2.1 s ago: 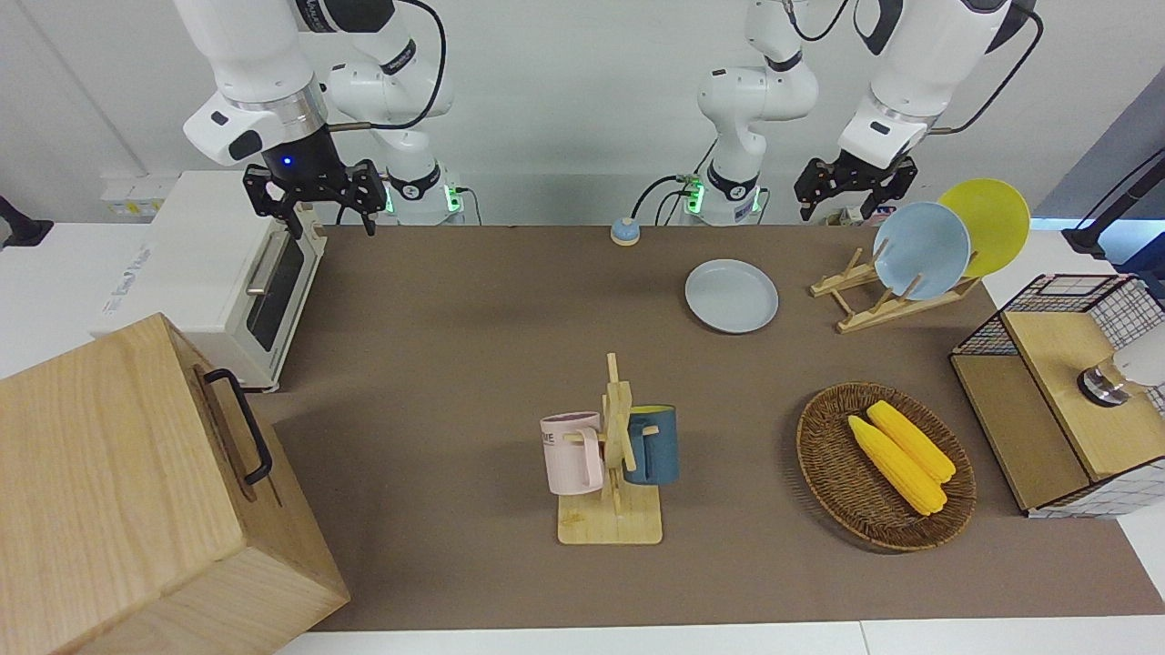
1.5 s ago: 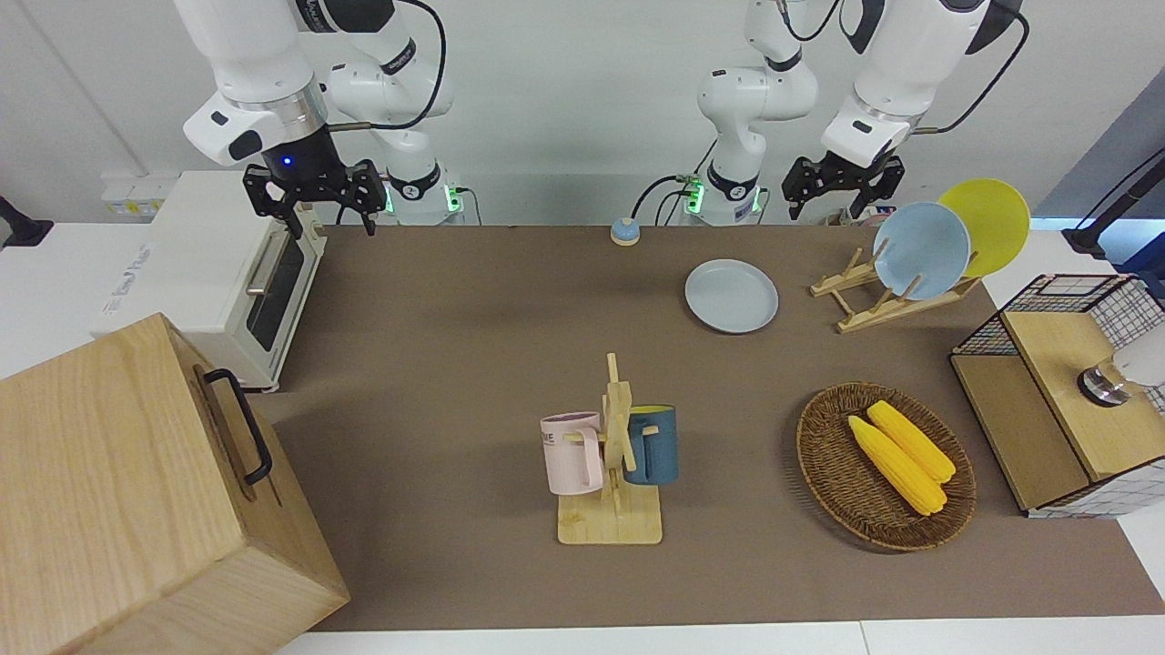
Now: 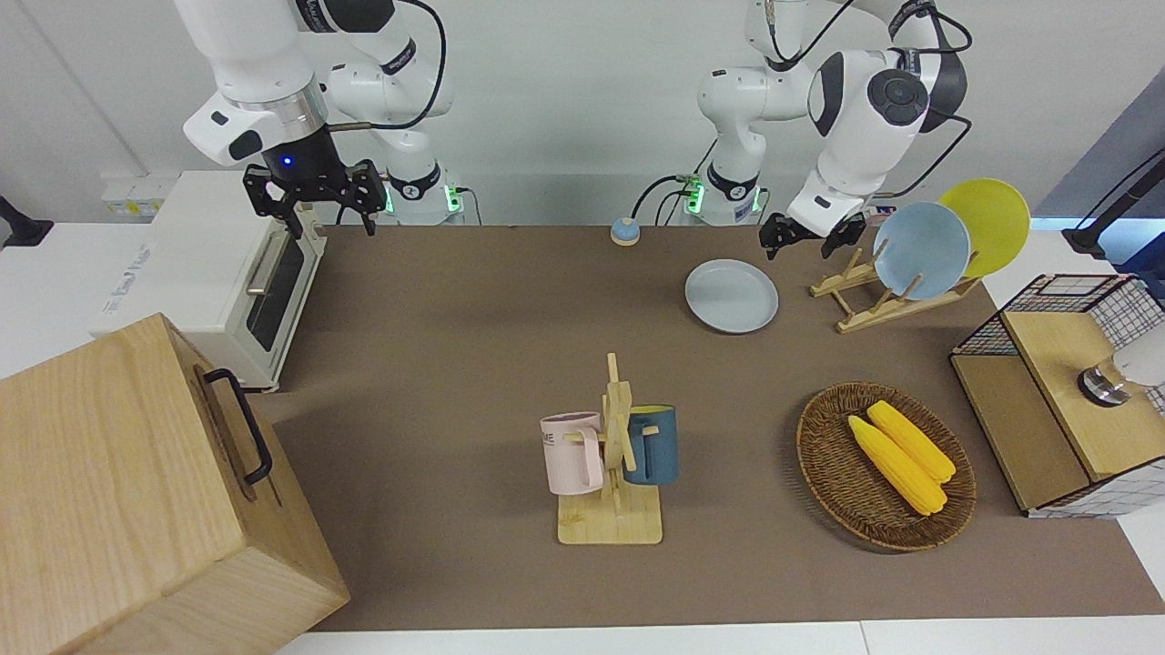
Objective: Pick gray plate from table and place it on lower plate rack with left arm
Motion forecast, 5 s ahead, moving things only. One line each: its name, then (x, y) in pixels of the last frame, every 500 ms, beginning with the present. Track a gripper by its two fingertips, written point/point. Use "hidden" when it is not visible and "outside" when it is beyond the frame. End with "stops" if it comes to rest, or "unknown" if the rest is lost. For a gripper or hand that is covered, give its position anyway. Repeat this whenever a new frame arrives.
gray plate: (732, 295) (732, 295) (732, 295) (732, 295) (732, 295) (731, 295) (727, 296) (719, 299) (718, 300) (723, 293) (742, 257)
right gripper: (770, 258)/(825, 257) (761, 274)/(814, 272) (754, 285)/(805, 283) (747, 296)/(796, 294) (741, 306)/(787, 305) (741, 311)/(782, 309) (744, 315)/(774, 313) (754, 314)/(764, 314) (755, 310)/(762, 311) (762, 297)/(769, 297) (786, 253)/(793, 254)

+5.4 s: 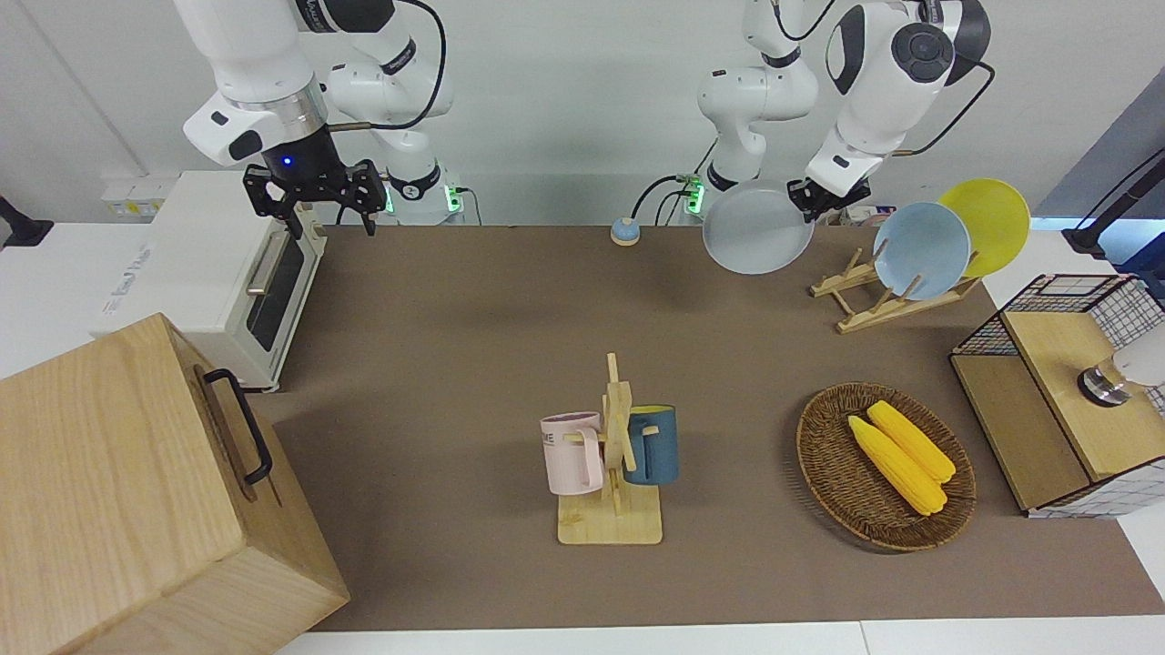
gray plate: (757, 227) (777, 224) (832, 226) (840, 227) (849, 229) (855, 235) (860, 243) (871, 260) (871, 272) stops
right gripper: (805, 218)/(812, 220) (824, 211)/(831, 213) (870, 191)/(877, 191) (872, 190)/(880, 188) (875, 188)/(882, 185) (879, 194)/(886, 190) (885, 205)/(891, 199) (894, 223)/(899, 218) (894, 236)/(900, 230) (891, 241)/(898, 234) (878, 253)/(910, 221)

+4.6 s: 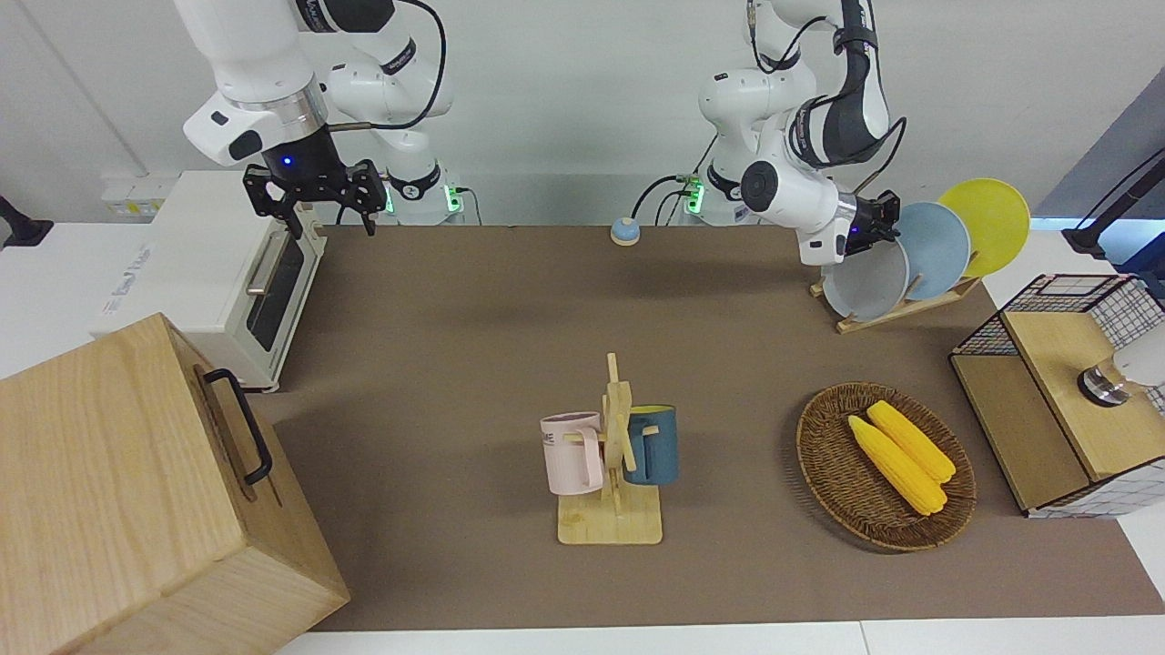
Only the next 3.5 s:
right gripper: (890, 242)/(897, 235) (875, 255)/(912, 218) (872, 257)/(912, 217) (844, 262)/(890, 219) (812, 257)/(863, 227) (763, 248)/(818, 236) (754, 244)/(814, 242) (755, 235)/(815, 236)

